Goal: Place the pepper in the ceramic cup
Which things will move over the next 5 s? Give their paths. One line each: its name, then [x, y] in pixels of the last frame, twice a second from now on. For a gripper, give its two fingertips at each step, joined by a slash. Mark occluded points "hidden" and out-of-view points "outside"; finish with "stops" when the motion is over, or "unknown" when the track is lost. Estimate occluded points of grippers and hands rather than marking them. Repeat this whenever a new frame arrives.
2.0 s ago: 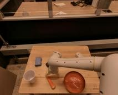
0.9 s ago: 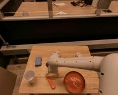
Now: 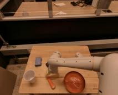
robot's right gripper: [58, 75]/[45, 77] [58, 75]/[45, 77] [58, 75]/[46, 77] [58, 75]/[46, 78] [58, 75]/[46, 78] [58, 75]/[46, 78] [56, 76]/[47, 77] [55, 76]/[49, 77] [52, 75]/[51, 75] [54, 75]/[48, 77] [56, 75]/[45, 78]

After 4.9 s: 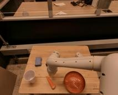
orange pepper: [51, 83] [51, 83] [51, 83] [51, 83] [51, 83] [51, 83] [51, 83] [52, 83] [53, 82] [54, 81] [54, 81]
robot's right gripper: [55, 75]/[46, 78] [56, 74]/[44, 79] [55, 74]/[46, 78] [56, 75]/[44, 80] [56, 75]/[44, 79] [56, 75]/[44, 80] [56, 74]/[45, 79] [54, 75]/[47, 78] [51, 76]/[50, 76] [51, 75]/[50, 76] [53, 73]/[48, 76]

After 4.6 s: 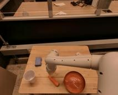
robot's right gripper: [51, 75]/[50, 75] [54, 73]/[47, 77] [58, 72]/[47, 78] [58, 72]/[47, 79] [59, 74]/[48, 80] [59, 74]/[48, 80] [60, 75]/[49, 81] [60, 75]/[49, 81] [60, 75]/[49, 81] [60, 76]/[49, 81] [59, 76]/[51, 81]

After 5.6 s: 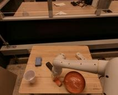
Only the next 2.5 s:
orange pepper: [57, 81] [57, 81] [57, 81] [57, 80] [57, 78] [56, 76]
robot's right gripper: [57, 77]/[53, 80] [55, 77]/[54, 78] [55, 77]/[54, 77] [55, 76]/[54, 76] [55, 74]/[54, 75] [54, 73]/[54, 73]

